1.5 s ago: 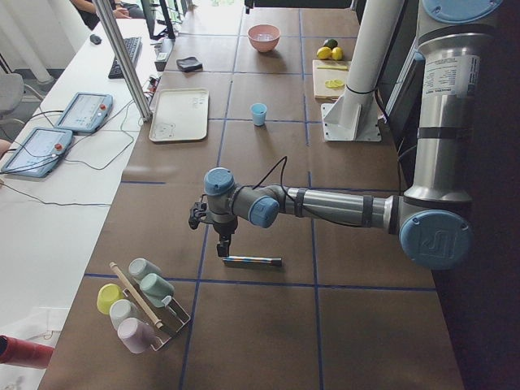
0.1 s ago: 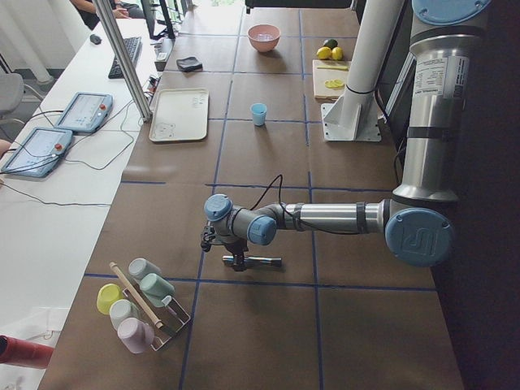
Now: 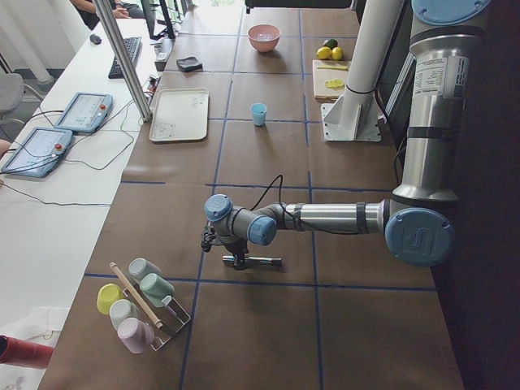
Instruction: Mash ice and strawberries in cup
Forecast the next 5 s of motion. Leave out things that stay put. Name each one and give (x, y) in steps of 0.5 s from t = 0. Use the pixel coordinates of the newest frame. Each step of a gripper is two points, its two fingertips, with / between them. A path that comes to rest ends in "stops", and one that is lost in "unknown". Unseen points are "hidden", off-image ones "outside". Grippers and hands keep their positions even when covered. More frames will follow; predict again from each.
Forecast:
steel muddler with black tip: (252, 261) (248, 239) (244, 217) (242, 189) (248, 139) (255, 89) (254, 87) (254, 86) (254, 88) (256, 90) (257, 93)
robot's left gripper: (245, 269)/(247, 253) (246, 265)/(247, 258) (244, 245)/(245, 239) (234, 191)/(236, 185) (241, 129)/(245, 124) (249, 87)/(253, 83) (252, 75)/(256, 72) (249, 81)/(253, 79) (249, 85)/(253, 83) (253, 89)/(257, 86) (254, 90)/(258, 87)

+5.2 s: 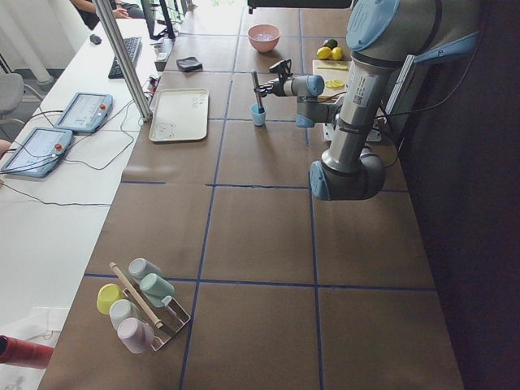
steel muddler with black tip: (258, 93) (248, 105) (237, 116) (227, 127) (230, 173) (234, 214) (241, 232) (248, 249) (248, 253) (249, 257) (249, 261)
robot's left gripper: (254, 90)/(258, 87) (258, 71)/(262, 69) (246, 74)/(250, 72) (223, 122)/(227, 119) (219, 180)/(223, 176) (231, 221)/(233, 216) (244, 241)/(245, 235) (242, 253)/(243, 248) (243, 258)/(244, 253) (243, 259)/(244, 254) (241, 254)/(244, 239)

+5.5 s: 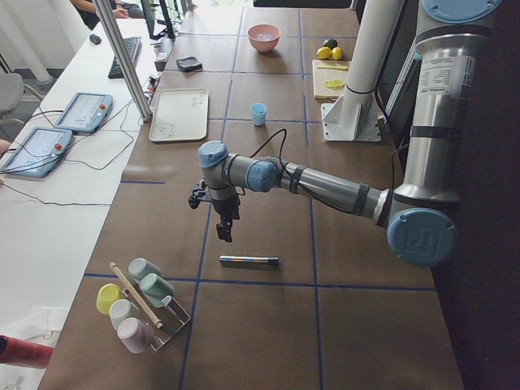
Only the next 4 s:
robot's left gripper: (230, 242)/(237, 221) (219, 251)/(227, 224) (226, 254)/(231, 226) (220, 258)/(225, 227) (217, 264)/(223, 234) (218, 269)/(223, 239) (219, 272)/(225, 242) (221, 265)/(229, 236) (219, 263)/(229, 235)
robot's right gripper: (256, 8)/(258, 3) outside outside outside (261, 1)/outside stops

